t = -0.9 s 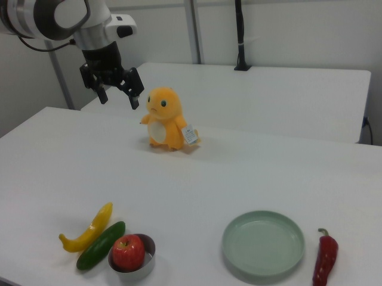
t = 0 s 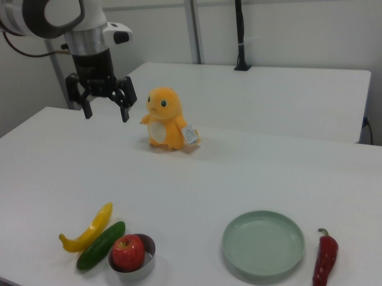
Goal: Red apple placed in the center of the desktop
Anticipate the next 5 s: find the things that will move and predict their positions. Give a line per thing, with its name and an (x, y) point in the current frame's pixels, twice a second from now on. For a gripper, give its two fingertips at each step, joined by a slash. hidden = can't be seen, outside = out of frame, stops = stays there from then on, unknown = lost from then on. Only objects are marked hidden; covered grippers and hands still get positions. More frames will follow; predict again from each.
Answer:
red apple: (128, 252) (128, 252) (128, 252) (128, 252) (128, 252) (124, 224) (120, 195) (119, 171) (135, 173) (150, 174) (162, 175)
gripper: (125, 122)/(91, 119) (130, 192)/(91, 193) (140, 230)/(102, 235) (149, 246)/(113, 254) (149, 251)/(114, 259) (145, 253)/(118, 259) (145, 243)/(118, 249) (132, 165)/(103, 167) (147, 151)/(123, 150) (170, 167)/(149, 165) (172, 181)/(152, 178)

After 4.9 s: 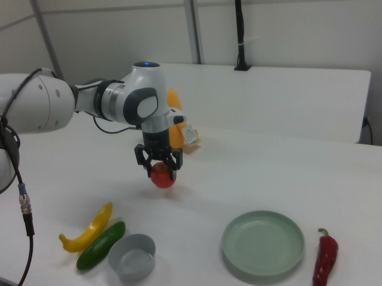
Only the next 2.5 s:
gripper: (173, 180)/(152, 177) (172, 184)/(153, 181) (175, 182)/(149, 179) (162, 131)/(136, 127) (114, 108)/(88, 102) (114, 115)/(87, 111)

